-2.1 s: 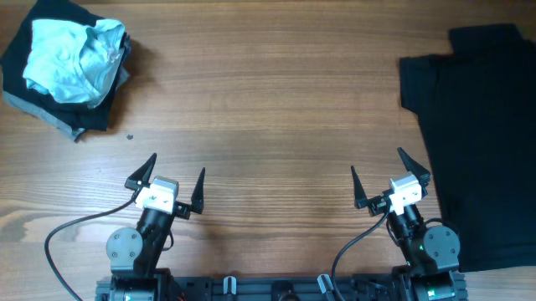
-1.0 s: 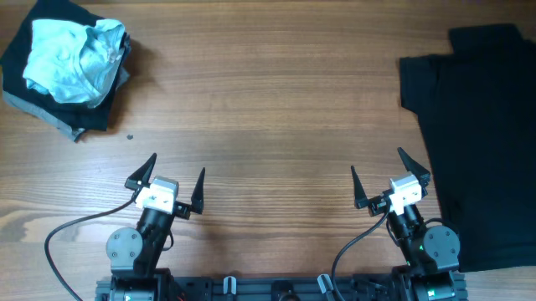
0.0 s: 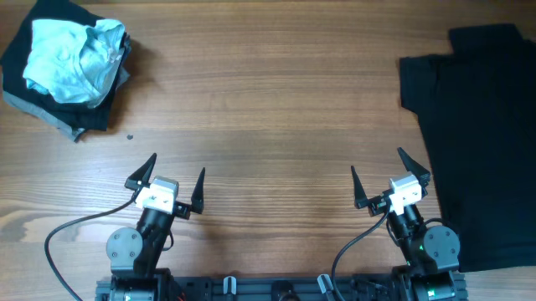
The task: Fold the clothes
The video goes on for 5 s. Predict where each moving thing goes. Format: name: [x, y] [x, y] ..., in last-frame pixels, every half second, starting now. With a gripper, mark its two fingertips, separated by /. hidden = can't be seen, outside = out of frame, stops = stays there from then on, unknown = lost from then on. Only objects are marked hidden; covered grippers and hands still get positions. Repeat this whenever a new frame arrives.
black t-shirt: [491, 145] [491, 145] [491, 145] [491, 145] [491, 145] [491, 145] [485, 144] [435, 139] [318, 145] [317, 145] [324, 144]
robot's left gripper: [157, 155]/[202, 169] [157, 155]/[202, 169] [158, 155]/[202, 169] [163, 155]/[206, 170] [156, 95]/[199, 96] [167, 98]/[206, 94] [167, 99]/[206, 94] [162, 97]/[192, 93] [97, 88]/[143, 80] [146, 101]/[182, 95] [183, 104]/[217, 103]
robot's right gripper: [353, 165]/[398, 149] [353, 165]/[398, 149] [353, 165]/[398, 148] [356, 165]/[402, 144] [356, 88]/[402, 81] [411, 62]/[435, 74] [410, 90]/[419, 95] [313, 101]/[313, 101] [208, 192]/[223, 174] [407, 79]/[431, 96] [435, 127]/[450, 141]

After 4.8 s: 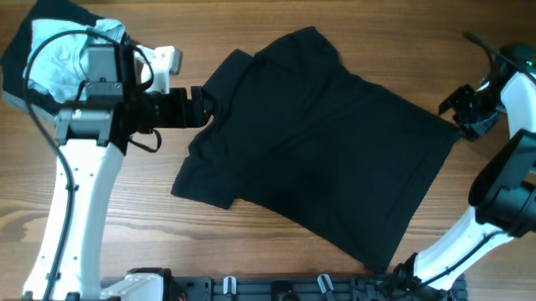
black t-shirt: [317, 145] [336, 141] [349, 139] [337, 137] [278, 128] [300, 124] [342, 125] [342, 125] [342, 125] [344, 118] [346, 108]
robot's left gripper: [181, 104]/[216, 104] [183, 103]/[217, 102] [219, 97]/[241, 98] [256, 115]/[258, 115] [175, 111]/[184, 108] [164, 96]/[188, 88] [199, 137]/[217, 133] [231, 207]/[251, 207] [247, 205]/[247, 205] [238, 193]/[238, 193] [251, 115]/[252, 115]
robot's right gripper: [439, 115]/[457, 133] [465, 121]/[465, 121] [462, 57]/[480, 73] [399, 56]/[420, 67] [387, 127]/[403, 137] [423, 125]/[424, 126] [453, 102]/[473, 122] [428, 151]/[452, 181] [438, 204]/[451, 229] [458, 202]/[458, 203] [473, 143]/[473, 144]

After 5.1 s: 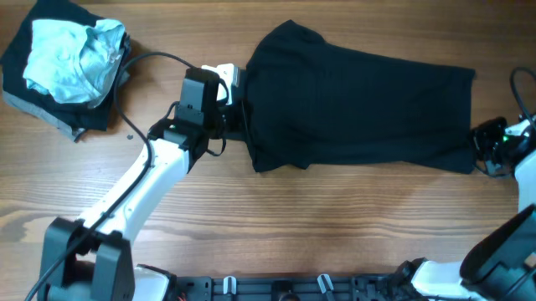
black t-shirt: [347, 105] [347, 104] [347, 104] [347, 104] [347, 104] [347, 104] [345, 100] [345, 95] [345, 96] [341, 99] [329, 107]
robot's left gripper: [252, 106]/[252, 106] [240, 143]/[262, 138] [253, 155]/[268, 152] [254, 146]/[267, 145] [260, 141]/[266, 140] [259, 140]/[266, 139] [259, 90]/[259, 90] [254, 79]/[254, 79] [244, 79]/[274, 77] [255, 135]/[263, 137] [217, 138]/[217, 138]
robot's right gripper: [468, 134]/[468, 134] [445, 118]/[446, 118] [442, 123]/[442, 123] [442, 123]/[442, 123] [439, 127]/[439, 127] [440, 129]/[441, 129] [454, 145]/[454, 146] [470, 116]/[471, 117] [458, 108]/[477, 128] [449, 150]/[460, 166] [421, 161]/[435, 178]

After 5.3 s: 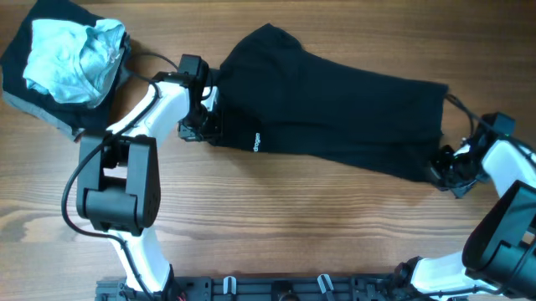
black t-shirt: [322, 111] [325, 120] [325, 122] [316, 129] [291, 141] [291, 142] [291, 140] [291, 140] [291, 138] [286, 162] [285, 165]
robot's left gripper: [216, 138]/[216, 138] [196, 119]/[221, 117] [208, 76]/[230, 76] [230, 132]/[231, 132] [178, 105]/[194, 100] [222, 67]/[243, 65] [234, 61]/[234, 61] [233, 63]/[233, 63] [221, 61]/[221, 61] [201, 129]/[201, 129] [183, 181]/[211, 174]
robot's right gripper: [429, 178]/[429, 179] [447, 175]/[465, 193] [434, 107]/[444, 116] [433, 102]/[443, 112] [424, 84]/[439, 92] [407, 93]/[423, 101] [426, 91]/[442, 97] [409, 87]/[421, 92] [425, 79]/[425, 79] [437, 138]/[437, 138] [430, 135]/[457, 153]

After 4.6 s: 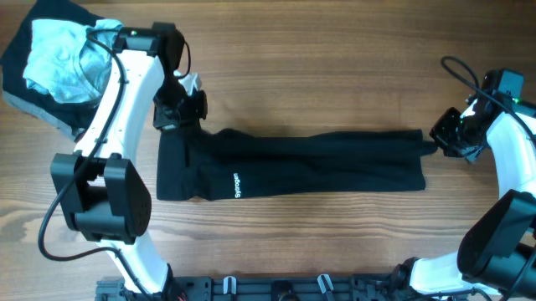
black t-shirt: [285, 165] [285, 165] [285, 164] [288, 160] [286, 161] [284, 162] [294, 160] [301, 160] [305, 161] [276, 163] [266, 164]
robot's left gripper: [200, 137]/[200, 137] [180, 182]/[207, 175] [163, 143]/[194, 136] [158, 140]/[192, 133] [155, 141]/[195, 132] [170, 151]/[209, 142] [205, 173]/[233, 162] [237, 175]/[255, 173] [230, 167]/[251, 161] [205, 188]/[208, 187] [271, 154]/[277, 155]
robot's right gripper: [438, 143]/[438, 143] [424, 136]/[451, 153] [401, 160]/[402, 161] [390, 120]/[391, 120] [308, 140]/[316, 140] [322, 140]/[322, 140] [319, 143]/[320, 143] [319, 143]/[320, 143] [319, 143]/[320, 143] [320, 136]/[320, 136] [339, 121]/[340, 121]

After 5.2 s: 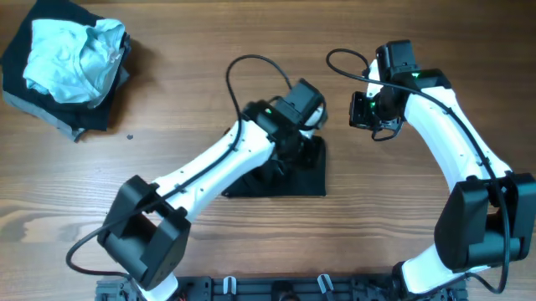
black t-shirt: [275, 164] [274, 160] [282, 160] [282, 160] [283, 162] [282, 163] [280, 163] [281, 159] [283, 153] [287, 151] [291, 151]
robot's left gripper: [309, 160]/[317, 162] [178, 108]/[205, 103] [173, 110]/[203, 104] [174, 115]/[203, 110] [190, 117]/[209, 113] [259, 149]/[262, 149] [242, 190]/[258, 186] [244, 188]/[244, 187] [218, 120]/[241, 106] [255, 175]/[281, 156] [274, 161]/[275, 160]
robot's right gripper: [354, 120]/[355, 120] [258, 157]/[285, 156] [289, 150]/[290, 149] [314, 158]/[335, 157] [294, 178]/[295, 179] [327, 141]/[329, 141] [303, 164]/[304, 164] [327, 117]/[334, 118] [302, 133]/[306, 133] [299, 154]/[302, 154] [311, 158]/[313, 158]

